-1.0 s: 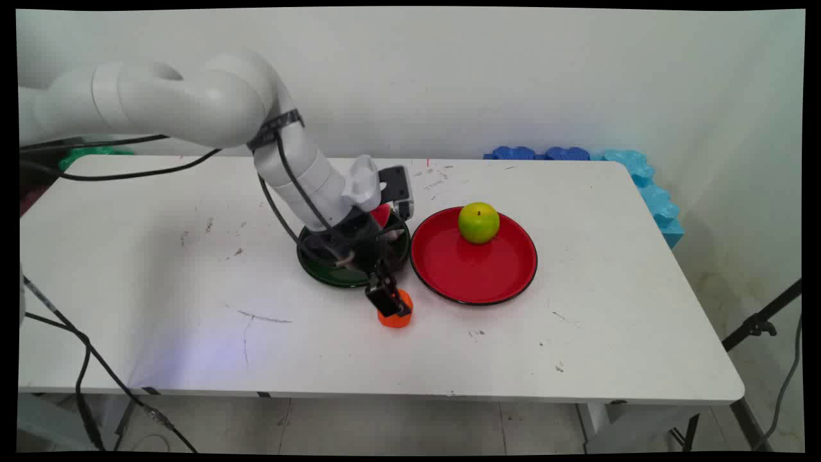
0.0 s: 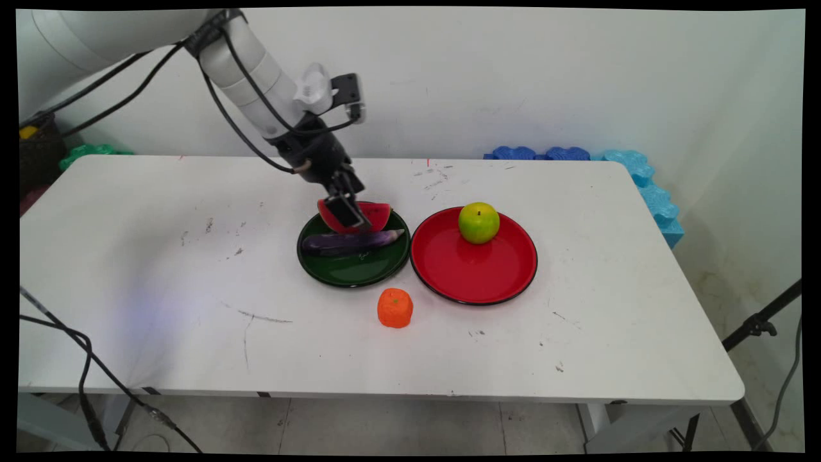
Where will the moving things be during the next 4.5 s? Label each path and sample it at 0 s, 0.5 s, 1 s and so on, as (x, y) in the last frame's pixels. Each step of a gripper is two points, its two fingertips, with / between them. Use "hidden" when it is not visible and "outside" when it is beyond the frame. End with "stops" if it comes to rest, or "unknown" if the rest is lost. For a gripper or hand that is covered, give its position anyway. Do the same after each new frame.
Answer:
purple eggplant: (351, 243) (351, 243) (351, 243) (358, 237) (365, 231) (372, 227) (380, 252) (386, 277) (387, 310) (396, 330)
robot gripper: (355, 230)/(366, 221) (330, 240)/(339, 228) (322, 259)/(332, 237) (327, 254)/(337, 233) (332, 249)/(342, 228) (338, 246)/(347, 225) (344, 273)/(350, 249) (351, 300)/(354, 273) (356, 333)/(357, 306) (366, 352)/(367, 326)

